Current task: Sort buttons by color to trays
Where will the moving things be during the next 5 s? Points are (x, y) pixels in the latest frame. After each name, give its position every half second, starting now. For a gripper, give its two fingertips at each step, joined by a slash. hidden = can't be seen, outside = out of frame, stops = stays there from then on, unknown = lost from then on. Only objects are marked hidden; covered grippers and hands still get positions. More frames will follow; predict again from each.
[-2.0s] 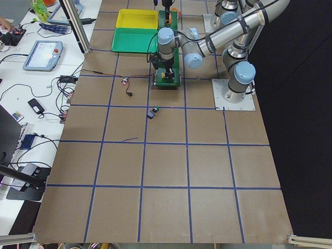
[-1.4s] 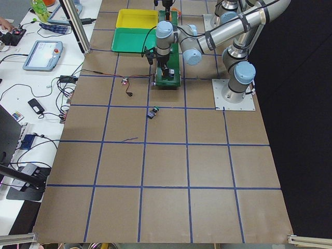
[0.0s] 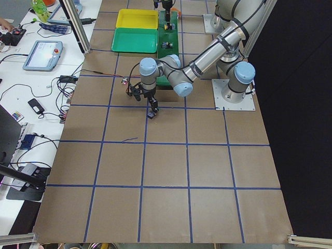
green push button: (153, 112) (153, 112) (153, 112) (153, 110) (150, 99) (150, 86) (158, 79) (165, 74) stops
yellow push button: hidden hidden (168, 62) (168, 61) hidden hidden hidden (168, 54) (168, 52) (168, 51) (168, 49)
green push button: (167, 45) (167, 44) (167, 42) (167, 41) (167, 39) (167, 38) hidden hidden hidden hidden hidden
yellow push button: (169, 27) (169, 26) (169, 25) (163, 20) (150, 15) (141, 14) (140, 19) (139, 23) stops
robot's left gripper: (153, 108)/(146, 97) (154, 113)/(147, 103) (155, 119)/(148, 109) (152, 117)/(149, 112) (145, 109)/(143, 104) (146, 86)/(146, 81) (157, 76)/(158, 72) (160, 77)/(161, 73) (160, 79)/(162, 71) (159, 73)/(161, 63) (164, 59)/(165, 48)
robot's right gripper: (168, 26)/(168, 19) (168, 29)/(168, 22) (168, 28)/(168, 24) (166, 25)/(167, 23) (149, 17)/(149, 15) (138, 14)/(138, 12) (139, 16)/(140, 10) (148, 21)/(149, 14) (163, 27)/(163, 20) (168, 33)/(168, 27) (167, 33)/(167, 31)

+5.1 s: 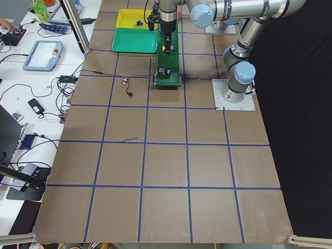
green push button: (164, 72) (164, 70) (164, 68) (164, 67) (164, 65) (164, 63) (164, 60) (164, 58) (165, 57) (165, 54) (164, 52)
yellow push button: (168, 49) (168, 48) (168, 46) (168, 45) (168, 43) (168, 41) (168, 39) (168, 37) (168, 36) (168, 34) (162, 32)
green push button: hidden hidden (133, 23) (132, 30) (132, 38) stops
robot's left gripper: (167, 55)/(167, 44) (174, 51)/(174, 40) (173, 49)/(174, 39) (172, 49)/(173, 38) stops
robot's right gripper: (166, 33)/(166, 31) (145, 26)/(146, 24) (134, 23)/(135, 21) (135, 24)/(138, 18) (146, 22)/(148, 15) (152, 14)/(151, 7) (149, 18)/(148, 12) (151, 24)/(149, 17) (159, 33)/(158, 26) (166, 38)/(164, 31) (166, 37)/(165, 33)

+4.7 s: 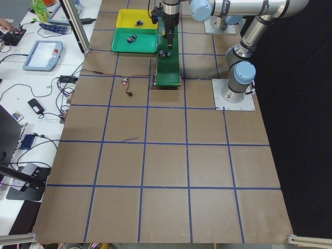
green push button: (164, 53) (164, 52) (164, 50) (164, 48) (164, 46) (164, 45) (164, 43) (164, 41) (164, 40) stops
yellow push button: (168, 33) (158, 30) (149, 27) (141, 25) stops
robot's right gripper: (167, 39)/(166, 33) (161, 32)/(161, 29) (145, 20)/(145, 17) (141, 25)/(141, 22) (141, 26)/(141, 21) (145, 23)/(144, 18) (153, 22)/(153, 17) (163, 25)/(162, 20) (162, 26)/(162, 20) (163, 30)/(163, 24) (165, 37)/(165, 31)

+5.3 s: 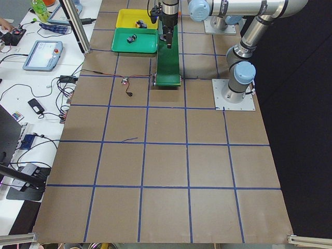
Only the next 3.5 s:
green push button: (164, 37) (162, 35) (160, 33) (152, 35) (138, 42) (134, 44) stops
robot's right gripper: (165, 39)/(165, 32) (164, 41)/(164, 35) (161, 40)/(161, 37) (145, 34)/(145, 31) (136, 34)/(136, 29) (139, 17)/(140, 11) (151, 0)/outside outside

